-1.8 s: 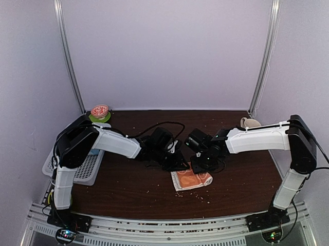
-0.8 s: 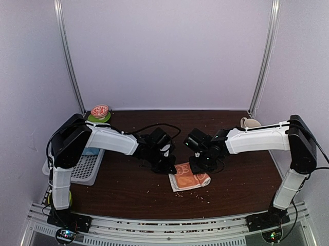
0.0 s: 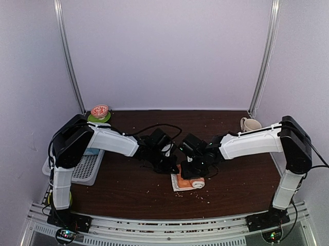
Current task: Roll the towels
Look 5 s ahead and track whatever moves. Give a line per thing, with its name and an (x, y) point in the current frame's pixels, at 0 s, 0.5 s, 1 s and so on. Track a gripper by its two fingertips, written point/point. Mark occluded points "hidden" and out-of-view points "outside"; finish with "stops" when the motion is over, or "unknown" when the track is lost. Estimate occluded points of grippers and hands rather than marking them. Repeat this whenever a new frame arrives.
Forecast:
orange patterned towel: (187, 177) (186, 177) (186, 177) (186, 177) (187, 176) (187, 175) (187, 175) (190, 174) (193, 174) (199, 173) (201, 172)
robot's left gripper: (178, 173)/(178, 173) (176, 166)/(178, 166) (189, 163)/(191, 162) (191, 168)/(193, 167) (192, 167)/(194, 166) (192, 167)/(193, 166) (191, 167)/(193, 166) (191, 167)/(193, 166) (188, 167)/(190, 166) (183, 165)/(185, 164) (188, 161)/(190, 160)
robot's right gripper: (181, 176)/(191, 175) (177, 175)/(190, 175) (175, 175)/(190, 175) (175, 176)/(190, 175) (183, 177)/(198, 174) (186, 186)/(200, 183) (195, 171)/(209, 172) (192, 174)/(201, 177) (194, 176)/(195, 176) (209, 172)/(210, 172) (211, 172)/(212, 172)

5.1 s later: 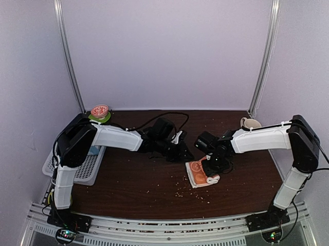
robot's left gripper: (192, 160)/(194, 159) (189, 168)/(190, 168) (190, 168)/(190, 168) (185, 173)/(186, 172) (190, 164)/(192, 163) (191, 169)/(192, 168) (190, 169)/(190, 169) (190, 169)/(190, 169) (189, 168)/(193, 166) (195, 160)/(197, 159) (200, 162)/(201, 161)
robot's right gripper: (211, 172)/(212, 172) (211, 172)/(212, 172) (209, 170)/(210, 170) (210, 170)/(211, 169) (210, 171)/(211, 170) (207, 170)/(208, 169) (202, 168)/(205, 167) (207, 167)/(209, 167) stops

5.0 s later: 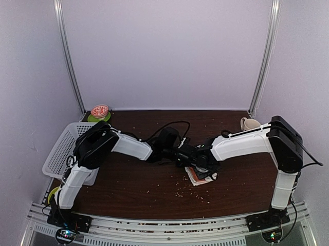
orange patterned towel: (199, 171) (199, 170) (199, 170) (197, 169) (195, 169) (193, 168) (192, 167) (191, 166) (190, 166) (188, 166) (187, 167)
robot's left gripper: (200, 162)/(201, 161) (200, 163)/(201, 162) (200, 162)/(201, 161) (200, 162)/(201, 161) (196, 162)/(198, 160) (191, 160)/(193, 158) (177, 167)/(181, 167) (180, 168)/(181, 168) (181, 168)/(182, 168) (182, 169)/(182, 169) (172, 173)/(175, 173)
robot's right gripper: (207, 170)/(209, 169) (198, 172)/(208, 167) (210, 166)/(221, 165) (208, 167)/(216, 169) (204, 168)/(213, 170) (203, 168)/(211, 170) (202, 167)/(211, 169) (200, 166)/(209, 168) (194, 164)/(205, 165) (187, 166)/(199, 167) (185, 168)/(197, 169)

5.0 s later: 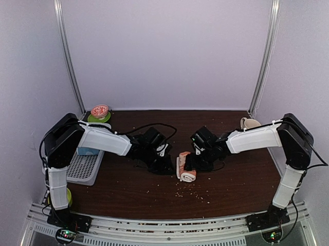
robot's left gripper: (172, 173)/(175, 173) (184, 157)/(186, 156) (187, 161)/(188, 160) (185, 161)/(186, 160) (180, 163)/(181, 162) (174, 160)/(175, 159) (184, 154)/(185, 153) (185, 157)/(186, 156) stops
robot's right gripper: (185, 168)/(197, 169) (185, 168)/(197, 169) (184, 169)/(196, 169) (186, 165)/(199, 166) (181, 175)/(194, 175) (180, 176)/(192, 175) (180, 175)/(192, 174) (185, 170)/(198, 171) (186, 167)/(198, 171) (183, 161)/(198, 164) (181, 171)/(194, 174)

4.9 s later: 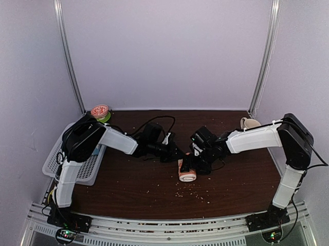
orange patterned towel: (187, 167) (187, 167) (188, 155) (177, 143) (164, 137) (158, 137) (153, 137) (149, 136) (146, 137) (127, 130) (98, 139)
robot's left gripper: (184, 158)/(185, 157) (181, 158)/(183, 157) (153, 157)/(163, 147) (156, 146)/(157, 136) (158, 143)/(153, 134) (153, 142)/(146, 135) (151, 139)/(143, 134) (152, 139)/(144, 135) (147, 135)/(146, 134) (129, 125)/(129, 125) (80, 137)/(81, 135)
robot's right gripper: (181, 171)/(194, 173) (184, 173)/(187, 173) (187, 163)/(190, 163) (176, 149)/(179, 148) (162, 147)/(164, 146) (158, 145)/(160, 145) (150, 144)/(152, 144) (147, 145)/(149, 144) (145, 147)/(147, 146) (145, 143)/(157, 140) (173, 141)/(185, 140)

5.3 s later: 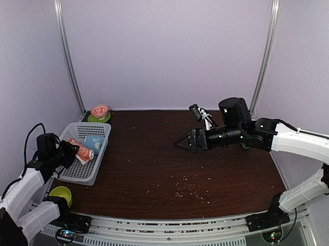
orange patterned towel: (80, 151) (84, 156) (86, 158) stops
robot's left gripper: (77, 150)/(78, 147) (81, 156)/(82, 154) (87, 158)/(87, 156) (90, 156)/(90, 153) (87, 160)/(90, 150) (82, 169)/(88, 153) (79, 155)/(83, 146) (86, 152)/(90, 146) (89, 157)/(89, 157) (87, 165)/(87, 165) (82, 163)/(85, 159)
robot's right gripper: (175, 144)/(187, 143) (178, 145)/(190, 143) (179, 144)/(191, 142) (181, 146)/(193, 144) stops

